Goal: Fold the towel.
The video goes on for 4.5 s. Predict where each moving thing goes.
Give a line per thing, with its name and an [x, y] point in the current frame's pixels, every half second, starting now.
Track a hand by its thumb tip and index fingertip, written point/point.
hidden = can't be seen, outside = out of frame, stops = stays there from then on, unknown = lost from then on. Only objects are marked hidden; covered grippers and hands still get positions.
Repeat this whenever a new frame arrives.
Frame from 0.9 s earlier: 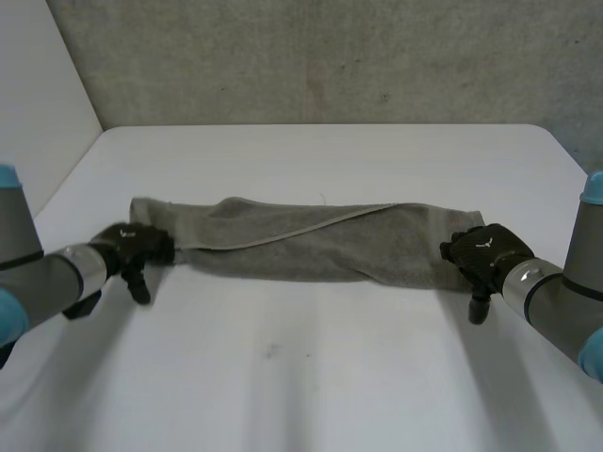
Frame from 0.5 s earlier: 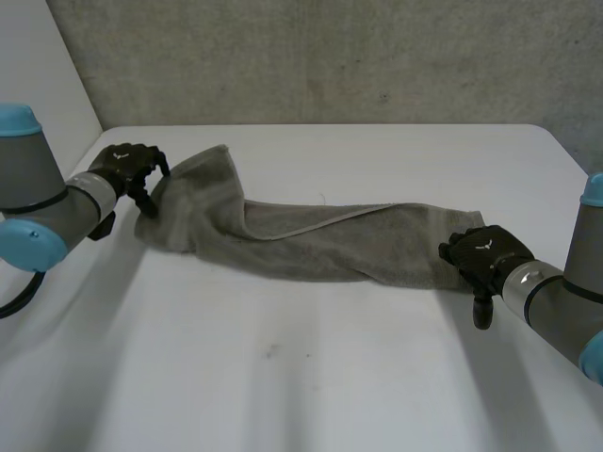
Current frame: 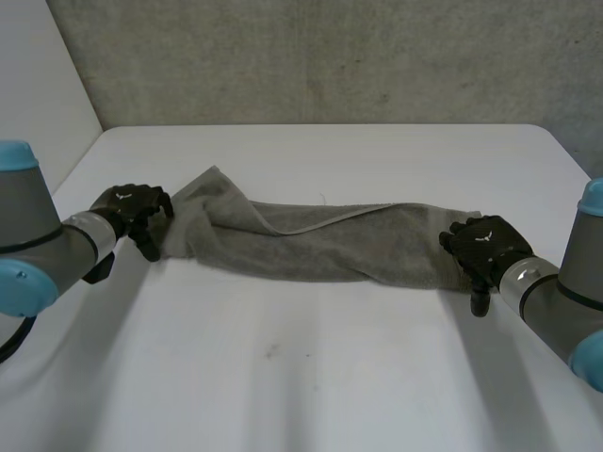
grey towel: [311, 237] [320, 239] [333, 249] [331, 256] [306, 261] [299, 262] [314, 263] [310, 266] [301, 269] [292, 272]
left black-gloved robot hand: [154, 257]/[171, 215] [153, 266]/[170, 240] [143, 284]/[159, 257] [146, 282]/[163, 239] [169, 249]/[189, 169] [201, 234]/[220, 146] [221, 256]/[242, 170] [233, 259]/[251, 173] [243, 256]/[258, 170] [254, 253]/[264, 166]
right black-gloved robot hand: [480, 313]/[443, 240] [492, 285]/[466, 249] [531, 275]/[505, 239] [470, 268]/[444, 234] [259, 268]/[234, 239] [306, 276]/[262, 229] [384, 280]/[359, 242] [382, 274]/[360, 227] [363, 265]/[336, 205] [344, 256]/[312, 182]

